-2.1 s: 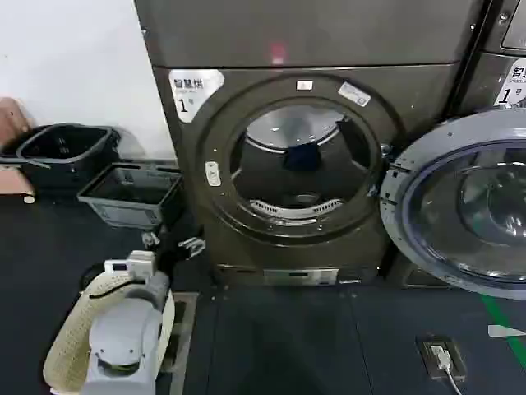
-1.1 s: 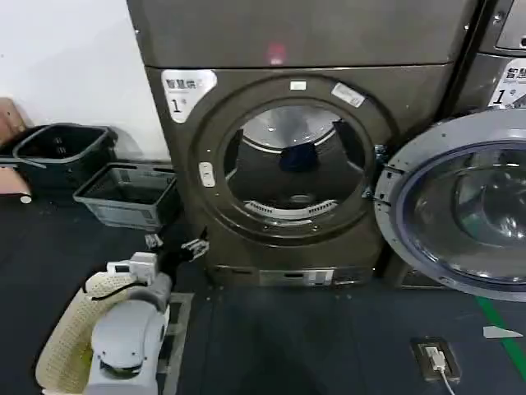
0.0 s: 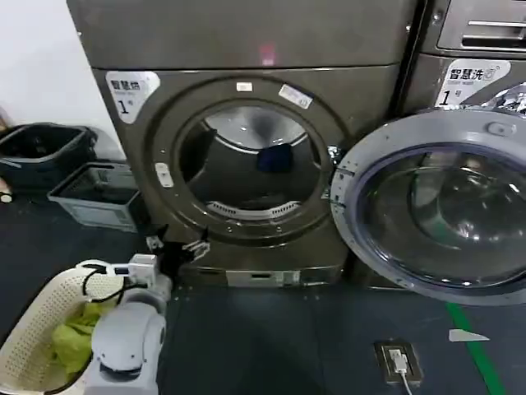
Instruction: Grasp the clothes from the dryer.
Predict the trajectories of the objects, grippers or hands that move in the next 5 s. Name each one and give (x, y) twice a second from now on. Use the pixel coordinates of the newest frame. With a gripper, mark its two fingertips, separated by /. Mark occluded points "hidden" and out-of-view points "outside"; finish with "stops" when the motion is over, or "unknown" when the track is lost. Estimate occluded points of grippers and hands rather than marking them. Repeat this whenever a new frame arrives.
dark garment with grey patch: (261, 203) (246, 203) (229, 203) (230, 203) (229, 209) (229, 217) (228, 225) (228, 234) (227, 244) (227, 255) (228, 264)
black two-finger gripper: (167, 225)/(206, 228) (168, 225)/(208, 228) (168, 225)/(208, 229) (169, 226)/(209, 230) (169, 227)/(209, 230) (169, 228)/(209, 231) (169, 229)/(209, 232) (169, 230)/(209, 233) (170, 231)/(209, 234) (170, 232)/(210, 235) (178, 232)/(216, 240)

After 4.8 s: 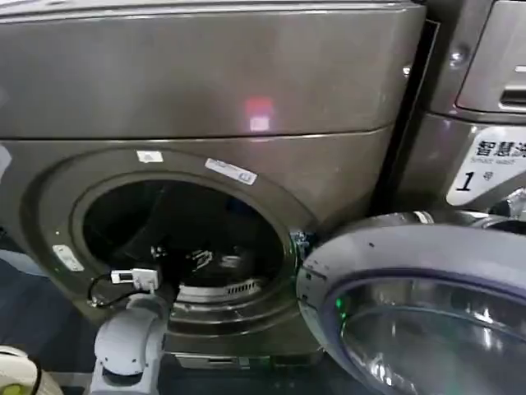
dark garment with grey patch: (228, 263) (228, 267) (228, 272) (228, 272) (228, 272) (228, 272) (230, 271) (235, 269) (239, 258) (235, 240) (222, 236)
black two-finger gripper: (171, 232)/(211, 236) (187, 231)/(222, 246) (204, 230)/(233, 256) (216, 240)/(230, 264) (228, 249)/(227, 272) (237, 257)/(225, 280) (239, 261)/(226, 284) (241, 261)/(235, 278) (242, 245)/(242, 252) (232, 214)/(235, 218) (216, 205)/(221, 207)

